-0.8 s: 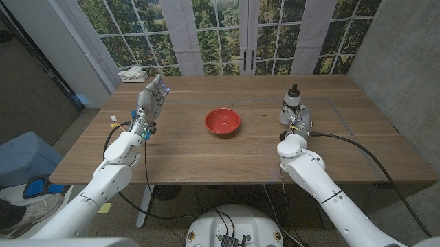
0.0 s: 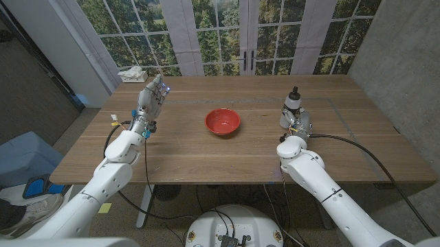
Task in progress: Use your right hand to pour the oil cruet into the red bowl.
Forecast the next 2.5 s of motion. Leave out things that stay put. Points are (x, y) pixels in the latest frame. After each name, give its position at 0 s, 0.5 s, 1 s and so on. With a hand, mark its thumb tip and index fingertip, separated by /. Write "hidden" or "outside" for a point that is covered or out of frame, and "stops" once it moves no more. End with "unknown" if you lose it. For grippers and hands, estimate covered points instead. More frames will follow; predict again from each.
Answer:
oil cruet with black cap: (291, 110) (291, 110) (288, 108) (282, 107) (276, 107) (282, 108)
right robot hand: (284, 110)/(298, 106) (284, 112)/(299, 107) (284, 114)/(300, 109) (287, 119)/(299, 110) (291, 127)/(294, 107) (292, 123)/(293, 101)

